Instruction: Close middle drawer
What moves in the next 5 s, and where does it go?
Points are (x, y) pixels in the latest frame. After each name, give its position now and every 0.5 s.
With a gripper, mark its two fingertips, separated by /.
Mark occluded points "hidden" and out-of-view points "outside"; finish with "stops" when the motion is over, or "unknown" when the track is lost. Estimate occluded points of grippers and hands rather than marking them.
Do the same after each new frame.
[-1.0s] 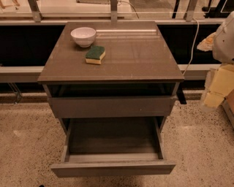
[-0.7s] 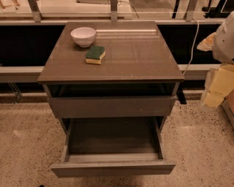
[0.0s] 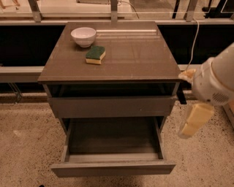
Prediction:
robot gripper: (179, 76)/(182, 136) (175, 90)/(177, 148) (167, 98)/(169, 154) (157, 122)/(155, 174) (153, 141)/(154, 186) (142, 156)/(140, 186) (134, 169)/(132, 182) (129, 179)/(129, 181) (126, 183)/(126, 186) (118, 179)/(118, 181) (113, 174)/(113, 176)

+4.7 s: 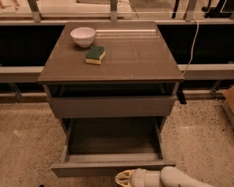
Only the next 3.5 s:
grey middle drawer: (113, 148) (113, 146) (113, 142) (113, 137) (113, 132) (113, 127) (113, 124) (113, 122)
robot gripper: (116, 178)/(116, 180) (111, 172)/(111, 175) (107, 166)/(107, 169) (105, 160)/(105, 162) (101, 150)/(101, 153) (98, 141)/(98, 143) (98, 137)/(98, 139) (98, 136)/(98, 138)

